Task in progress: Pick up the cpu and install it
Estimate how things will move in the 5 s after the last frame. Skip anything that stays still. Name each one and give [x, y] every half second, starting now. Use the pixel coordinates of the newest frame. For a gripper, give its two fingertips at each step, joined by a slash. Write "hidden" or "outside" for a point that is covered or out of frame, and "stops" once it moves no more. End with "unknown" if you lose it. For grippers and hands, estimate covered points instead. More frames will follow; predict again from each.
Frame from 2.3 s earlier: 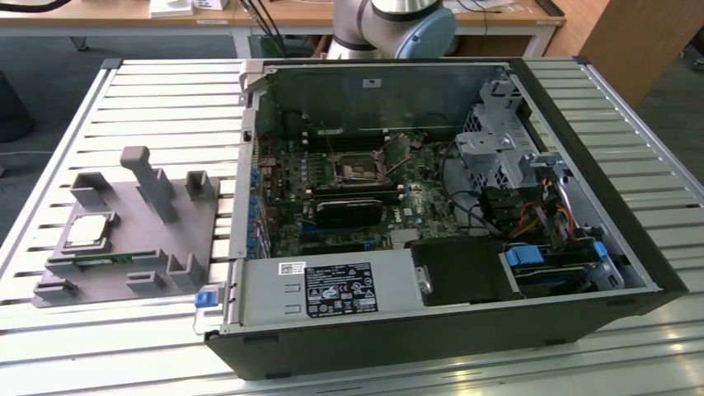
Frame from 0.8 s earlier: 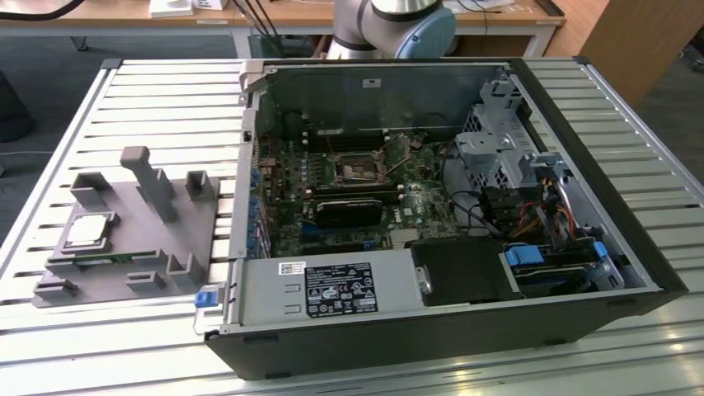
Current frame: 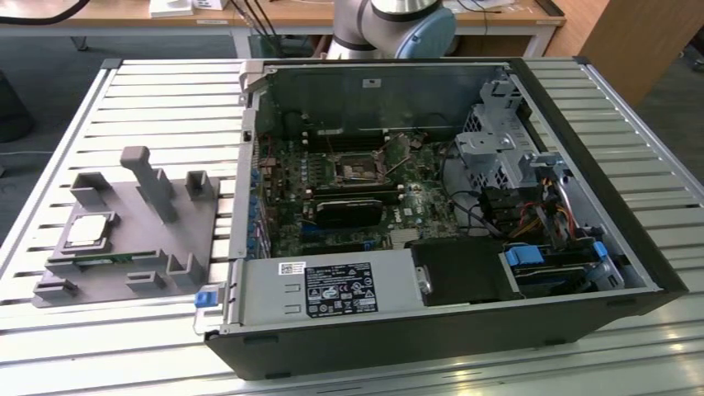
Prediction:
gripper: outside outside outside [9, 153]/outside [19, 153]/outside [23, 155]/outside [26, 158]/outside [31, 163]/outside [33, 166]/outside [36, 169]/outside [43, 173]/outside

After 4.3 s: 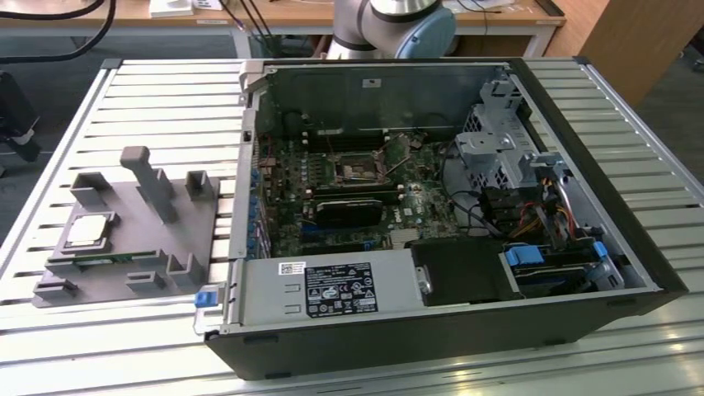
gripper: [35, 168]/outside [41, 171]/outside [46, 174]/outside [49, 178]/outside [53, 181]/outside [55, 183]/outside [56, 185]/outside [58, 186]/outside [61, 190]/outside [64, 192]/[2, 195] [67, 194]/[6, 198]

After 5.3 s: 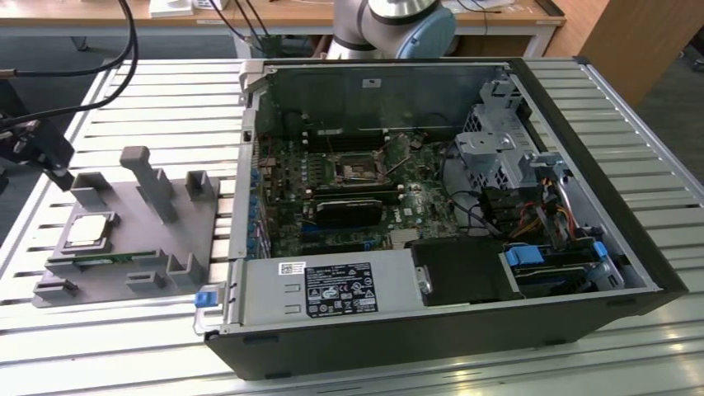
gripper: [69, 196]/[7, 199] [70, 198]/[10, 201] [72, 199]/[11, 202] [73, 200]/[13, 204] [75, 202]/[16, 205] [77, 204]/[18, 207] [79, 205]/[20, 209] [80, 207]/[22, 210] [83, 210]/[25, 213] [85, 212]/[28, 216] [87, 214]/[30, 218]

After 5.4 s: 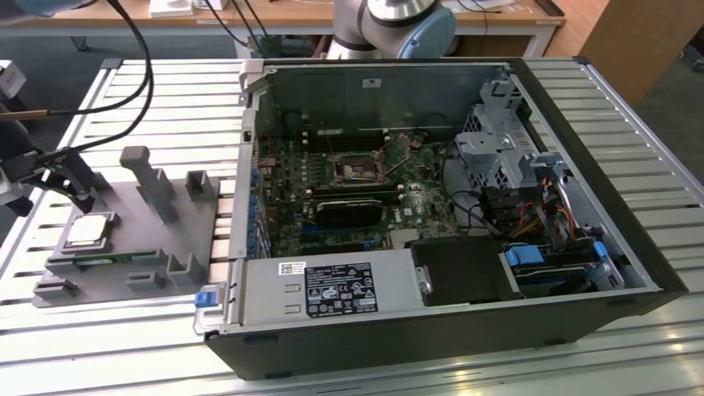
gripper: [89, 217]/[32, 220] [89, 220]/[39, 224] [91, 223]/[41, 226] [93, 224]/[43, 227] [94, 225]/[45, 228] [95, 226]/[46, 229] [96, 227]/[47, 230] [96, 228]/[48, 231] [97, 229]/[49, 232] stops

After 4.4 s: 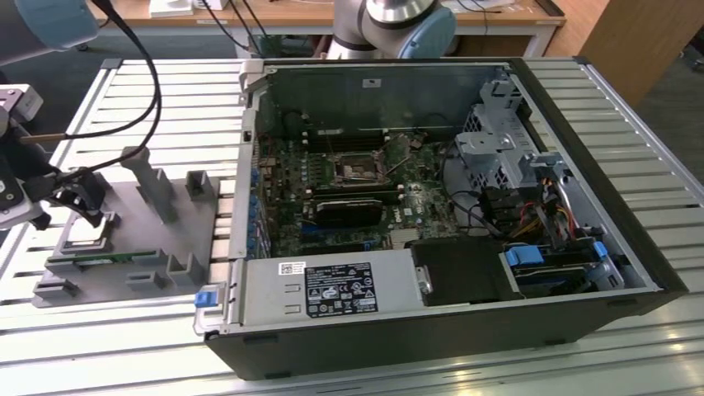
gripper: [98, 230]/[50, 234] [100, 233]/[52, 236] [105, 234]/[58, 237] [108, 234]/[60, 237] stops

